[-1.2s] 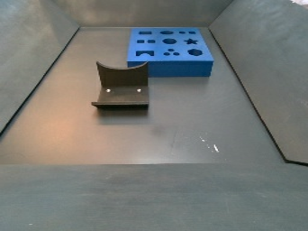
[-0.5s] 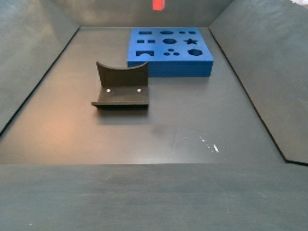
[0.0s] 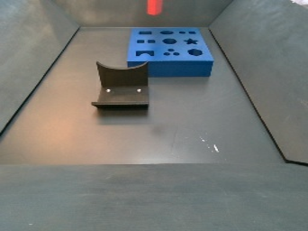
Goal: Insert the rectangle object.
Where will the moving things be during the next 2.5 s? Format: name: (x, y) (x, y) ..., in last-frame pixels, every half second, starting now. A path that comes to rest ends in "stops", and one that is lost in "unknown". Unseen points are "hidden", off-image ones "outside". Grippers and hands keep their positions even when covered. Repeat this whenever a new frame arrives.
red rectangular peg: (154, 7) (149, 9) (150, 13) (148, 16) (143, 16) (147, 16)

